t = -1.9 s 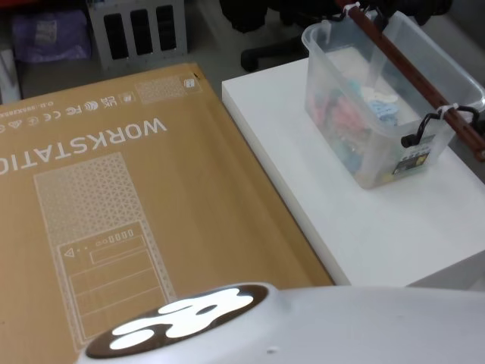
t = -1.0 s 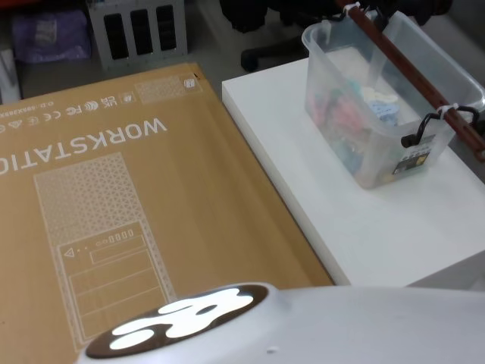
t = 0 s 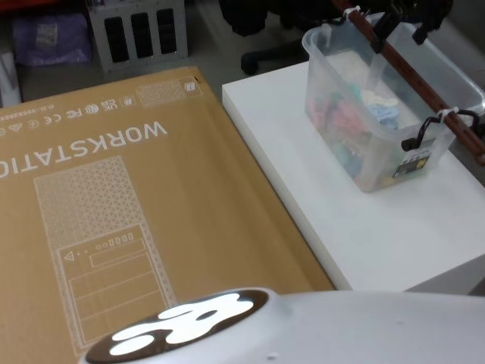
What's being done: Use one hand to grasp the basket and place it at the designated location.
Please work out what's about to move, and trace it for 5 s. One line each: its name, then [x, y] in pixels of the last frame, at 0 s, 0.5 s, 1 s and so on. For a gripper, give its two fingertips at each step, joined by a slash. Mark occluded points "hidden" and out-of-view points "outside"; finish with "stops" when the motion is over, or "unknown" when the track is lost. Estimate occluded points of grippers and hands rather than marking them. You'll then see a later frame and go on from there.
clear plastic basket with wooden handle: [385, 96] [385, 96] [385, 96] [385, 96] [385, 96] [385, 96] [384, 94] [381, 82] [376, 74] [371, 67] [360, 66]
robot's right gripper: [402, 64]/[376, 27] [396, 84]/[368, 50] [391, 92]/[366, 59] [387, 97]/[362, 65] [382, 103]/[360, 75] [375, 95]/[364, 81] [372, 81]/[370, 79] [374, 68]/[373, 67] [373, 51]/[372, 50] [365, 44]/[364, 42] [360, 36]/[359, 35]

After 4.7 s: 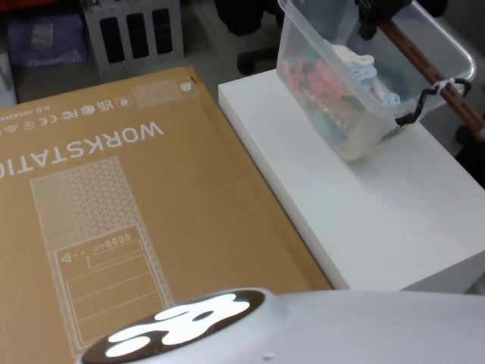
clear plastic basket with wooden handle: [368, 64] [355, 66] [341, 68] [327, 70] [307, 79] [286, 89] [263, 116] [236, 145] [216, 164] [202, 187] [196, 206]
robot's right gripper: [362, 39]/[361, 38] [357, 36]/[356, 35] [346, 36]/[344, 35] [323, 33]/[321, 32] [302, 48]/[300, 47] [281, 70]/[279, 69] [257, 98]/[255, 98] [234, 126]/[232, 126] [212, 149]/[210, 150] [197, 173]/[195, 174] [190, 192]/[188, 192]

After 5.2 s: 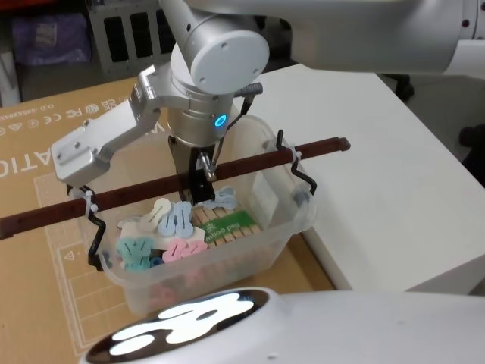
clear plastic basket with wooden handle: [195, 213] [194, 220] [194, 225] stops
robot's right gripper: [188, 198]/[186, 198] [184, 209]/[182, 209] [187, 217]/[186, 218] [192, 216]/[181, 219] [203, 210]/[166, 218] [211, 195]/[154, 205] [217, 171]/[157, 176] [225, 148]/[162, 148] [232, 128]/[167, 122] [234, 129]/[170, 123] [234, 153]/[172, 155]

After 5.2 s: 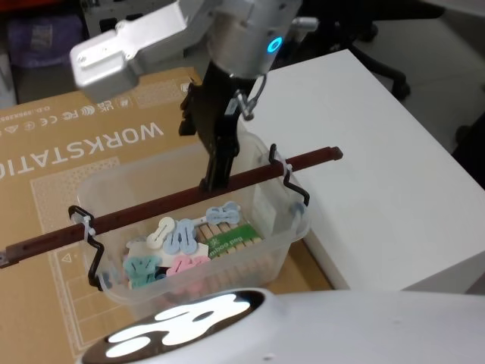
clear plastic basket with wooden handle: [194, 225] [194, 225] [194, 225] [194, 225] [194, 225] [194, 225] [194, 225] [193, 219] [194, 215] [197, 205] [203, 185]
robot's right gripper: [232, 159]/[170, 162] [218, 175]/[157, 183] [221, 187]/[162, 198] [228, 197]/[173, 211] [228, 203]/[173, 217] [225, 203]/[171, 217] [212, 203]/[179, 211] [201, 203]/[192, 205] [199, 199]/[192, 200] [198, 189]/[191, 189] [205, 170]/[197, 170]

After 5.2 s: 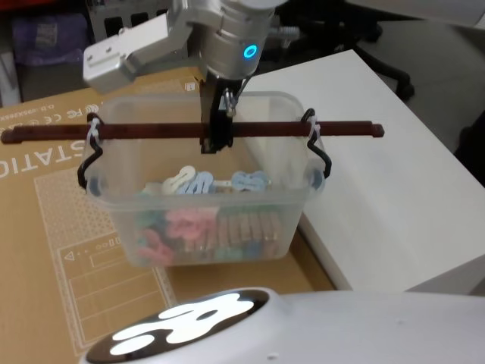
clear plastic basket with wooden handle: [206, 177] [224, 142] [241, 107] [263, 75] [305, 53] [346, 41] [366, 43] [370, 47] [379, 62] [378, 75] [374, 85]
robot's right gripper: [208, 155]/[201, 155] [217, 127]/[210, 126] [234, 91]/[226, 89] [260, 51]/[254, 47] [303, 19]/[297, 14] [343, 8]/[338, 4] [360, 17]/[356, 12] [365, 25]/[361, 20] [376, 41]/[372, 37] [378, 52]/[374, 47] [372, 67]/[368, 63]

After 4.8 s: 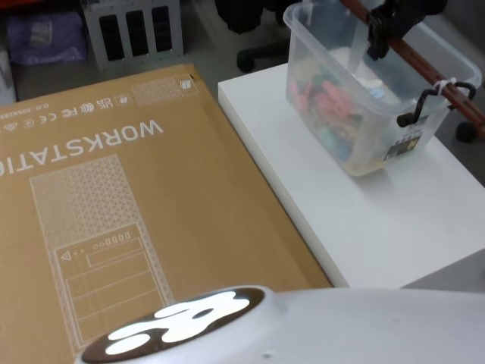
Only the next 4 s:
clear plastic basket with wooden handle: [375, 82] [373, 91] [370, 100] stops
robot's right gripper: [375, 60]/[371, 56] [371, 75]/[367, 71] [370, 85]/[367, 81] [370, 93]/[366, 89] [371, 95]/[364, 87] [378, 99]/[356, 76] [384, 87]/[354, 55] [389, 62]/[361, 25] [391, 51]/[363, 11]

